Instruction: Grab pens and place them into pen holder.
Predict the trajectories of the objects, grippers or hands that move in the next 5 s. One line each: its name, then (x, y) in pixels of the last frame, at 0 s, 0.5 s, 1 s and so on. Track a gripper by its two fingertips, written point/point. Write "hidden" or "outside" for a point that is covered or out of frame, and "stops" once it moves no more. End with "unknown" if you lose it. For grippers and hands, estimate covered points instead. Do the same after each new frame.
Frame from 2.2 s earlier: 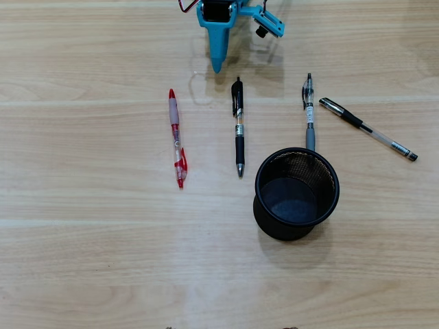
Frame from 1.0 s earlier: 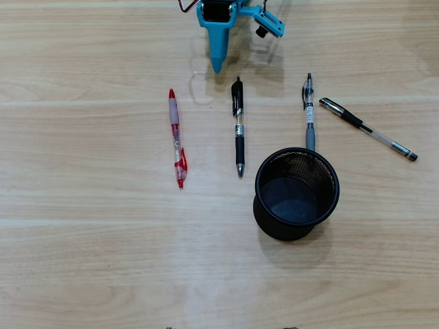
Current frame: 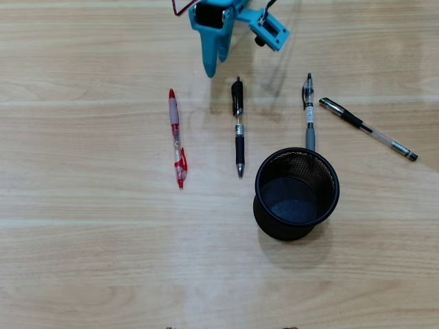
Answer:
red pen: (176, 138) (176, 138) (176, 138) (175, 138) (173, 136) (163, 130) (189, 123) (235, 135) (278, 150) (306, 180) (301, 190)
gripper: (222, 64)/(215, 73) (180, 104)/(162, 112) (193, 110)/(176, 115) (190, 127)/(174, 133) (189, 126)/(184, 127) (166, 127)/(161, 128) (192, 126)/(186, 126) (280, 147)/(273, 148) (297, 160)/(291, 161) (320, 193)/(314, 195) (319, 197)/(312, 198)

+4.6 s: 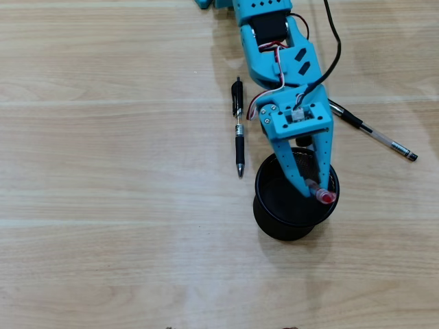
red pen: (312, 186) (298, 191) (288, 197) (292, 201) stops
black retractable pen: (239, 127) (239, 127) (239, 127) (239, 127) (239, 127) (239, 127) (239, 127) (230, 94) (259, 116) (289, 138) (311, 158)
gripper: (321, 195)/(315, 197) (319, 197)/(307, 200) (309, 177)/(291, 180) (234, 70)/(221, 76) (252, 89)/(234, 98) (251, 100)/(233, 109) (250, 105)/(236, 112) (229, 93)/(225, 94) (217, 102)/(211, 102) (276, 141)/(270, 142) (323, 168)/(316, 170)

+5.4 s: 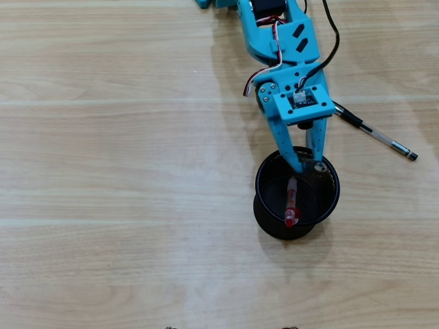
black retractable pen: (307, 165) (284, 201) stops
clear pen with gray grip: (310, 121) (310, 121) (310, 121) (310, 121) (310, 121) (314, 117) (323, 106) (327, 141) (312, 159) (309, 173) (313, 182)
gripper: (315, 171)/(307, 173) (312, 158)/(300, 161) (287, 60)/(277, 65) (326, 103)/(304, 113) (327, 116)/(305, 126) (312, 117)/(309, 119) (321, 98)/(316, 100) (332, 145)/(327, 146) (313, 161)/(308, 162) (315, 184)/(309, 185) (315, 185)/(300, 189)

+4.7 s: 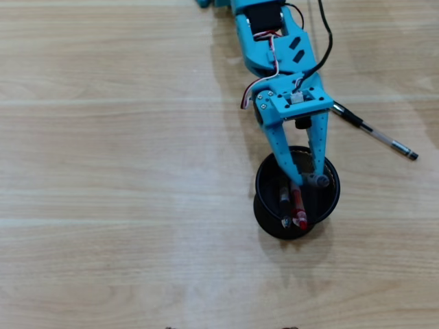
clear pen with gray grip: (309, 178) (317, 185) (321, 189) stops
capped black gel pen: (368, 130) (368, 130) (368, 130) (368, 130) (368, 129) (370, 125) (359, 118) (301, 134) (308, 149) (304, 176) (280, 195)
gripper: (315, 184)/(307, 186) (329, 175)/(315, 178) (345, 90)/(343, 100) (352, 97)/(350, 112) (366, 106)/(362, 121) (362, 109)/(359, 117) (384, 103)/(382, 106) (316, 140)/(310, 142) (307, 154)/(301, 156) (309, 177)/(303, 178) (291, 183)/(277, 185)

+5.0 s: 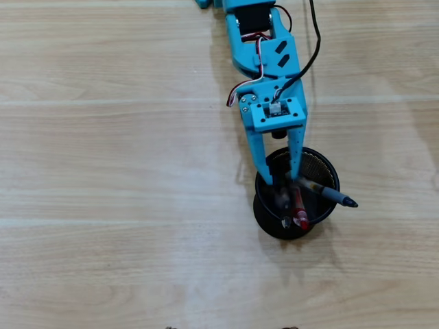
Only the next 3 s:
capped black gel pen: (281, 194) (274, 205) stops
gripper: (291, 183)/(278, 185) (262, 76)/(260, 78) (229, 58)/(228, 63) (236, 58)/(236, 63) stops

